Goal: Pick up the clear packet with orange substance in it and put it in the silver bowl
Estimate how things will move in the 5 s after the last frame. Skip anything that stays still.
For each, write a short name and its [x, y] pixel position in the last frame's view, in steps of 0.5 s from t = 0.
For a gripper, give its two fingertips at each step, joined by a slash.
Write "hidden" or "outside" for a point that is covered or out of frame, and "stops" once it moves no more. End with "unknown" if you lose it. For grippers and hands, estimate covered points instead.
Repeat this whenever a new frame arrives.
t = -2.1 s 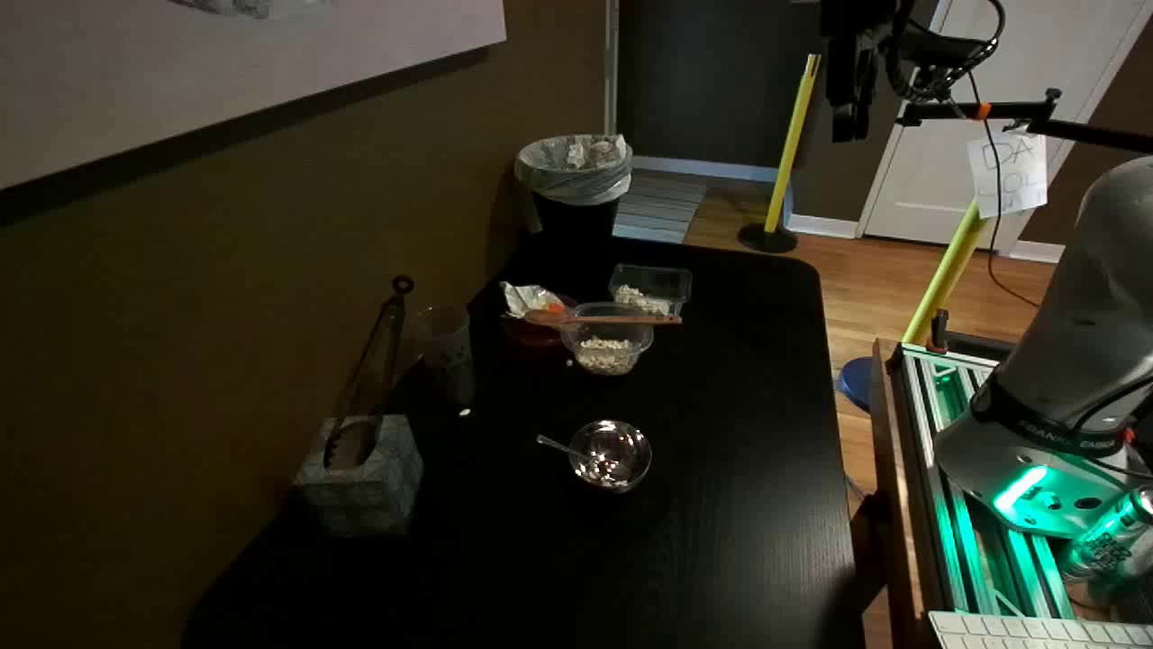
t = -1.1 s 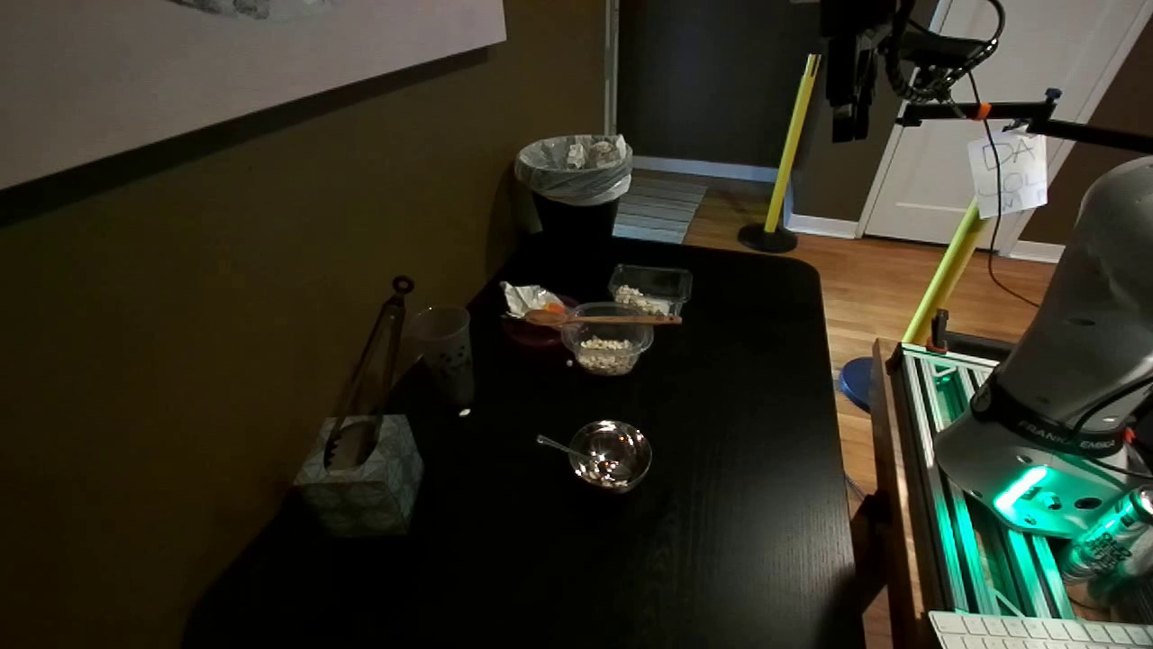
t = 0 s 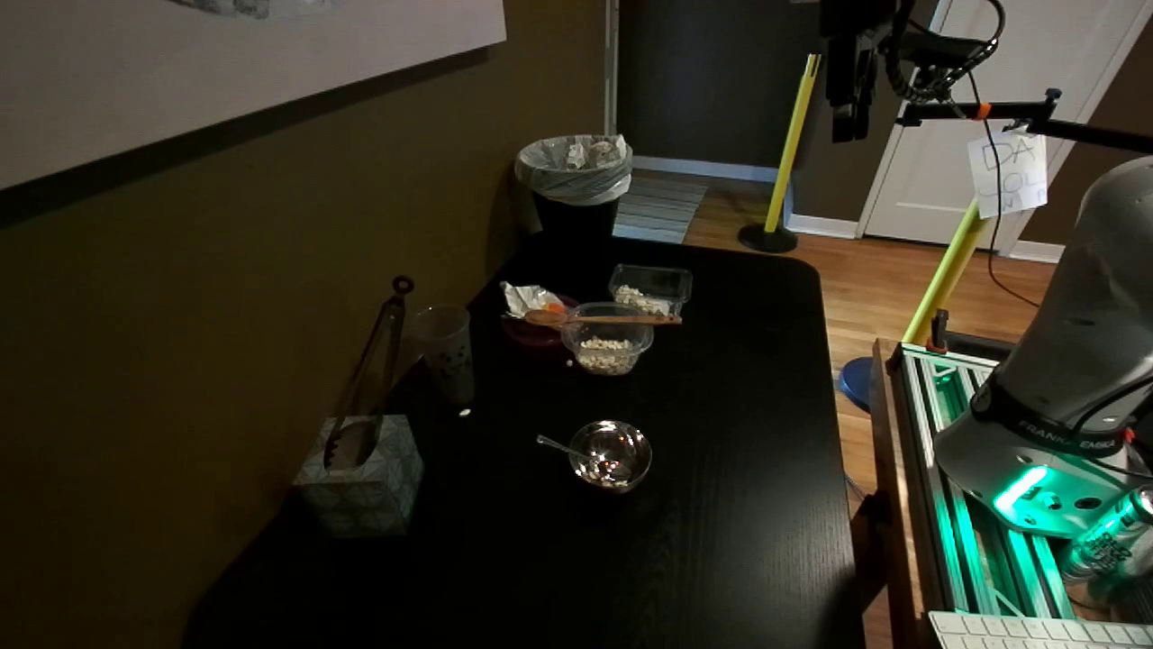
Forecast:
gripper: [858, 139]/[844, 143] [858, 139]/[844, 143] [830, 133]/[810, 118] [787, 127]/[755, 100] [778, 121]/[745, 88] [675, 110]/[627, 62] [649, 111]/[599, 66] [609, 92]/[559, 39] [512, 91]/[466, 39] [510, 86]/[464, 33] [538, 157]/[494, 129]

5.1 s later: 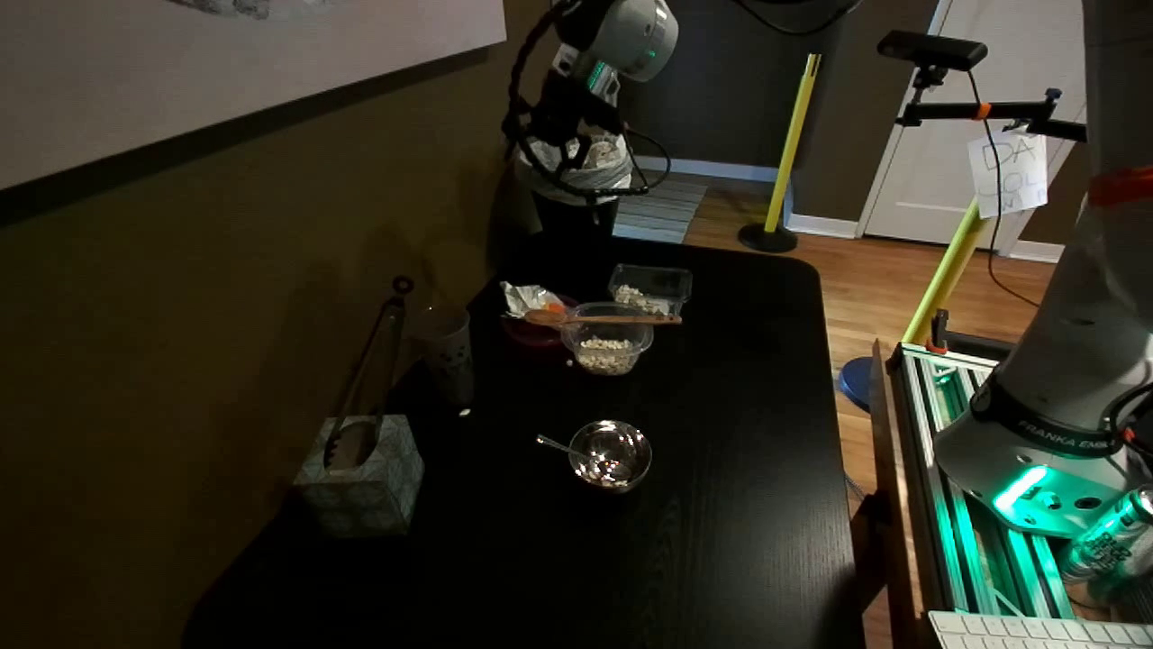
clear packet with orange substance: [546, 306] [546, 306] [546, 306] [546, 306] [546, 306] [546, 306] [546, 306] [546, 308] [544, 306] [539, 296] [530, 271]
gripper: [552, 182]/[509, 162] [573, 247]/[530, 241] [578, 250]/[536, 249] [583, 289]/[542, 294] [559, 300]/[521, 305] [555, 289]/[517, 293] [560, 293]/[523, 300] [558, 301]/[531, 307] [542, 296]/[536, 297] [539, 280]/[538, 280] [530, 256]/[529, 256]

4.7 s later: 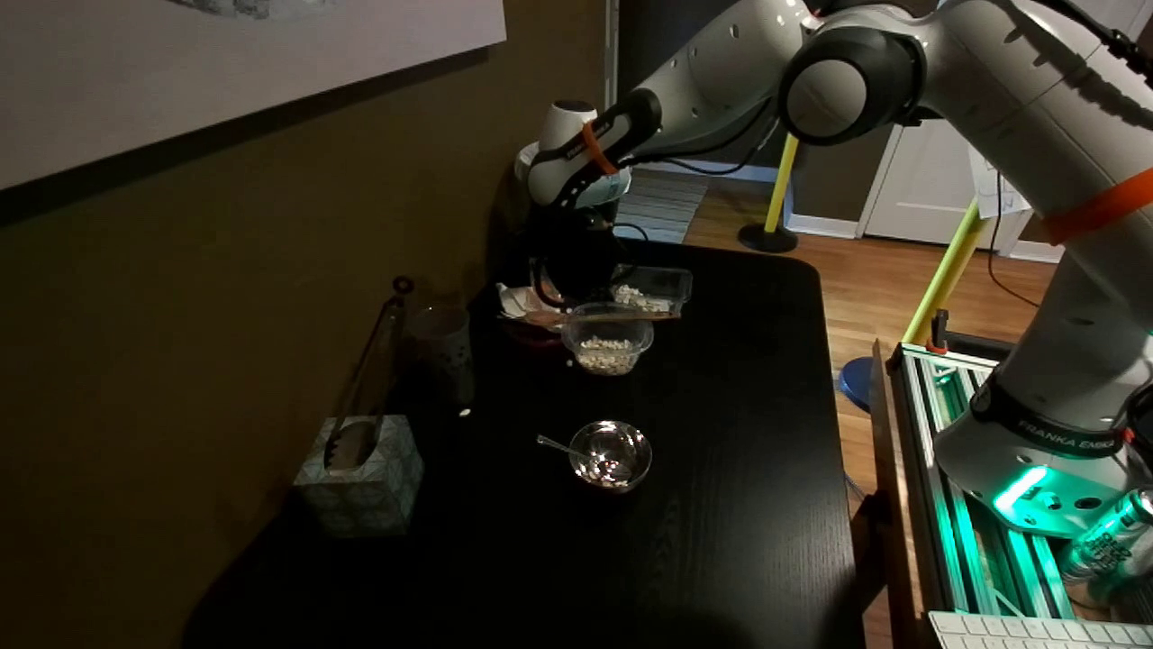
clear packet with orange substance: [535, 287] [525, 258] [546, 249] [570, 242] [594, 238] [630, 247] [666, 259] [669, 274] [661, 311] [653, 349] [637, 381]
gripper: [537, 268]/[536, 268] [519, 241]/[519, 240] [525, 215]/[525, 215] [576, 218]/[576, 217] [584, 220]/[583, 219] [628, 220]/[628, 219] [668, 236]/[668, 235] [668, 235]/[668, 235] [665, 259]/[665, 258] [646, 329]/[646, 328] [627, 368]/[627, 368]

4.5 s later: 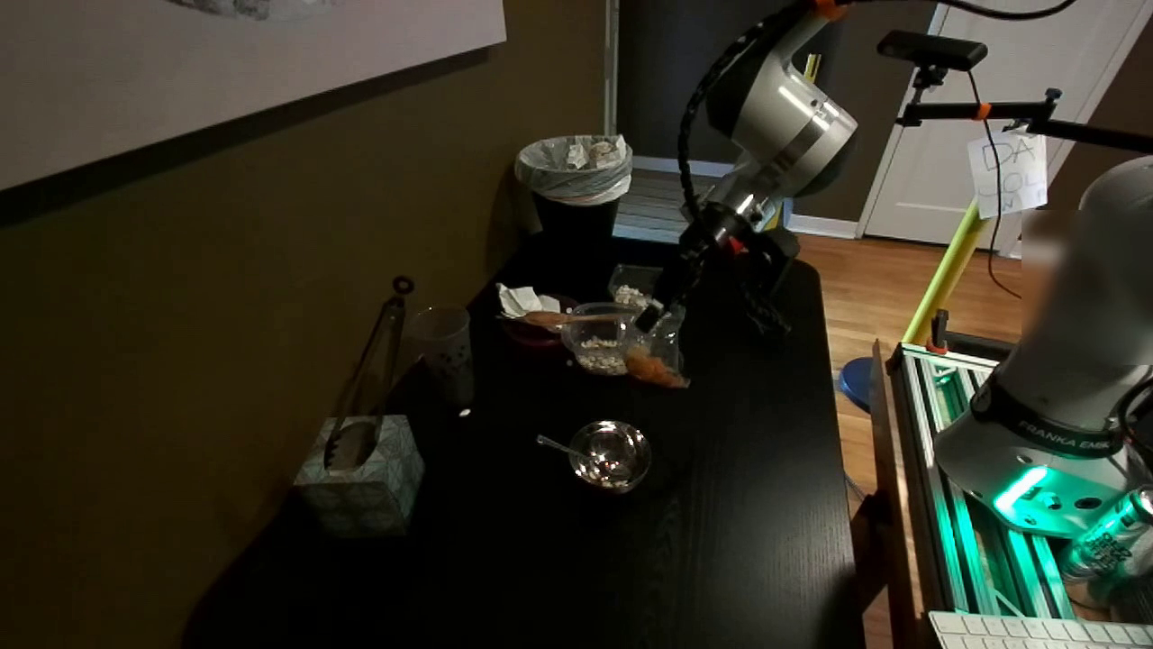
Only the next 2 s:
clear packet with orange substance: [652, 352] [636, 383] [620, 414] [613, 435] [609, 449]
gripper: [644, 332]/[644, 332] [627, 370]/[627, 370] [613, 398]/[613, 398] [597, 420]/[597, 421] [605, 432]/[599, 435]

